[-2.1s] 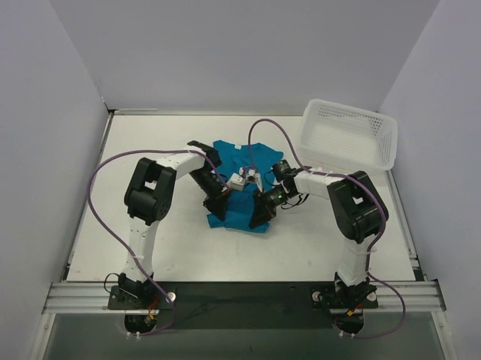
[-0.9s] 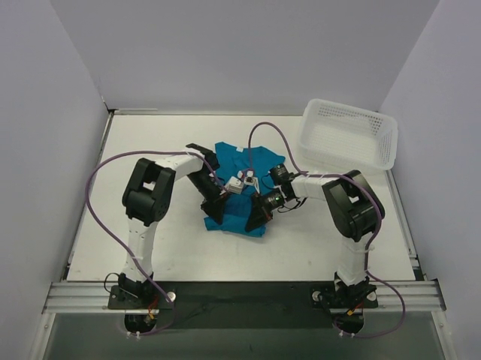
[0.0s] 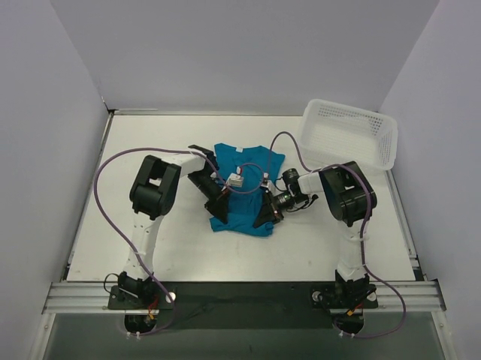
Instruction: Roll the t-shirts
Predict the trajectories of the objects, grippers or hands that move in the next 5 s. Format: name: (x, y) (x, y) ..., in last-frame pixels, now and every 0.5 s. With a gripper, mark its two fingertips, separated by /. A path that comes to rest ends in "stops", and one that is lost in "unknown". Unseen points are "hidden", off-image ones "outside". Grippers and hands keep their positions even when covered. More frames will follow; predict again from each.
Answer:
teal t-shirt: (245, 189) (245, 190) (245, 191) (243, 192) (242, 192) (242, 187) (242, 184) (242, 184) (242, 183) (241, 189) (239, 203)
robot's left gripper: (227, 222)/(227, 223) (224, 205)/(220, 218) (214, 222)/(210, 248) (227, 211)/(226, 228) (225, 208)/(224, 229) (216, 212)/(219, 237) (222, 210)/(223, 233) (223, 208)/(221, 224) (228, 212)/(227, 217) (222, 229)/(222, 230) (224, 238)/(223, 239)
robot's right gripper: (255, 226)/(256, 227) (255, 227)/(256, 228) (253, 227)/(254, 228) (252, 230)/(253, 231) (254, 227)/(255, 228) (252, 223)/(254, 224) (251, 220)/(252, 221) (251, 220)/(252, 221) (251, 220)/(252, 221) (256, 209)/(262, 210) (274, 200)/(291, 177)

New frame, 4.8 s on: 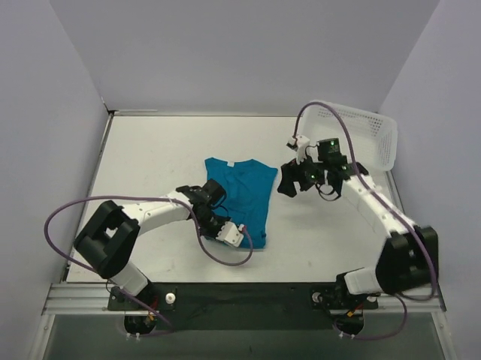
robot's left gripper: (221, 237)/(220, 239) (221, 243)/(220, 245) (221, 243)/(220, 245) (221, 243)/(220, 244) (221, 229)/(220, 232) (211, 199)/(212, 210) (218, 222)/(215, 240) (223, 218)/(218, 234) (227, 222)/(225, 227) (227, 231)/(225, 235) (228, 235)/(226, 238)
robot's right gripper: (278, 189)/(291, 179) (274, 259)/(278, 229) (256, 258)/(256, 230) (252, 256)/(251, 236) (253, 243)/(253, 239) (250, 243)/(251, 241) (252, 238)/(252, 238) (251, 234)/(252, 235) (252, 234)/(253, 236) (263, 208)/(272, 199) (268, 242)/(275, 213)

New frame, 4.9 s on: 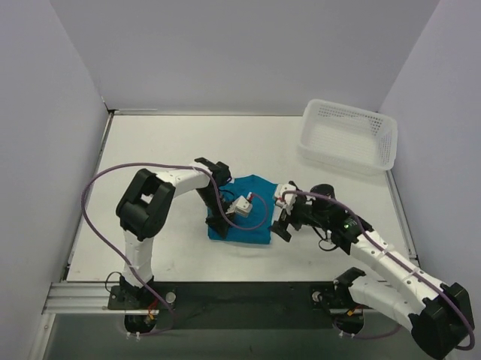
teal t-shirt: (241, 210) (241, 211) (241, 211) (242, 210) (243, 210) (243, 209) (243, 210) (245, 213) (245, 219) stops
robot's left gripper: (227, 234)/(226, 238) (227, 236)/(225, 239) (227, 235)/(225, 237) (221, 209)/(219, 220) (220, 215)/(219, 240) (223, 213)/(220, 236) (227, 221)/(225, 229) (230, 227)/(228, 232) (232, 235)/(230, 239) (231, 238)/(229, 241) (235, 235)/(232, 238)
robot's right gripper: (268, 228)/(279, 200) (262, 255)/(264, 226) (254, 249)/(254, 230) (254, 238)/(254, 234) (251, 238)/(252, 236) (252, 234)/(253, 235) (252, 233)/(252, 234) (260, 220)/(264, 214) (275, 247)/(279, 216) (266, 254)/(264, 226) (260, 256)/(256, 231)

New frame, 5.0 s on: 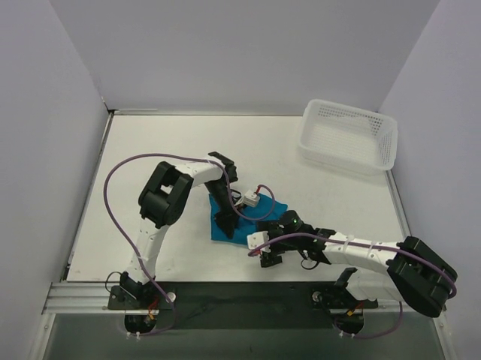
teal t-shirt: (245, 220) (245, 220) (244, 220) (246, 218) (251, 213) (252, 212) (253, 211) (255, 216) (251, 234) stops
robot's left gripper: (235, 235)/(233, 238) (236, 235)/(233, 238) (227, 223)/(226, 234) (186, 172)/(202, 190) (219, 216)/(215, 240) (229, 212)/(222, 230) (233, 203)/(227, 217) (233, 204)/(230, 209) (229, 227)/(225, 230) (233, 233)/(229, 236) (231, 241)/(229, 244)
robot's right gripper: (259, 255)/(256, 231) (257, 244)/(256, 233) (256, 235)/(255, 230) (253, 230)/(254, 227) (255, 222)/(256, 221) (258, 218)/(259, 219) (258, 218)/(259, 219) (259, 214)/(262, 219) (284, 189)/(298, 178) (288, 253)/(293, 222) (275, 269)/(267, 240)

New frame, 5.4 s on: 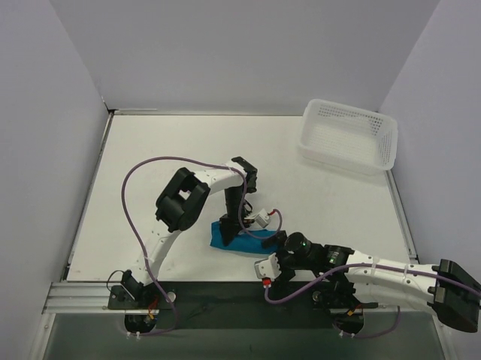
teal t-shirt: (249, 239) (249, 239) (248, 238) (248, 234) (256, 224) (260, 227) (263, 228) (264, 226) (264, 223) (267, 221) (274, 224)
robot's left gripper: (229, 244)/(227, 246) (229, 244)/(227, 247) (229, 245)/(228, 247) (234, 235)/(233, 242) (184, 189)/(195, 191) (200, 172)/(210, 195) (235, 217)/(232, 242) (252, 216)/(249, 236) (264, 208)/(262, 227) (268, 211)/(265, 226) (271, 216)/(267, 229)
robot's right gripper: (272, 267)/(264, 239) (266, 258)/(261, 234) (267, 250)/(263, 234) (268, 238)/(266, 231) (273, 233)/(271, 227) (275, 238)/(275, 234) (277, 237)/(278, 235) (279, 229)/(280, 230) (278, 228)/(279, 229) (277, 223)/(282, 227) (293, 208)/(301, 201)

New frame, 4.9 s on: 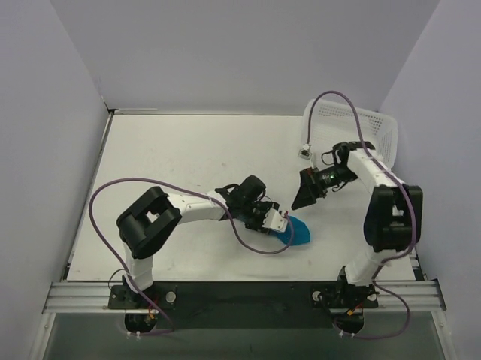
teal t-shirt: (274, 224) (275, 223) (275, 222) (272, 221) (272, 223) (273, 227) (269, 227) (268, 227) (272, 229) (274, 233) (274, 234)
robot's left gripper: (270, 216)/(266, 229) (274, 218)/(270, 228) (273, 219)/(270, 229) (270, 219)/(268, 228) (266, 219)/(265, 226) (271, 229)/(271, 232) (265, 229)/(264, 231) (263, 229)/(263, 231) (271, 217)/(270, 233) (260, 217)/(260, 235) (208, 186)/(219, 197)
robot's right gripper: (292, 209)/(298, 203) (294, 227)/(309, 201) (282, 239)/(293, 215) (275, 232)/(285, 209) (272, 229)/(279, 207) (275, 238)/(282, 212) (272, 230)/(280, 207) (270, 235)/(275, 214) (277, 238)/(285, 216) (278, 234)/(287, 211) (273, 235)/(279, 213)

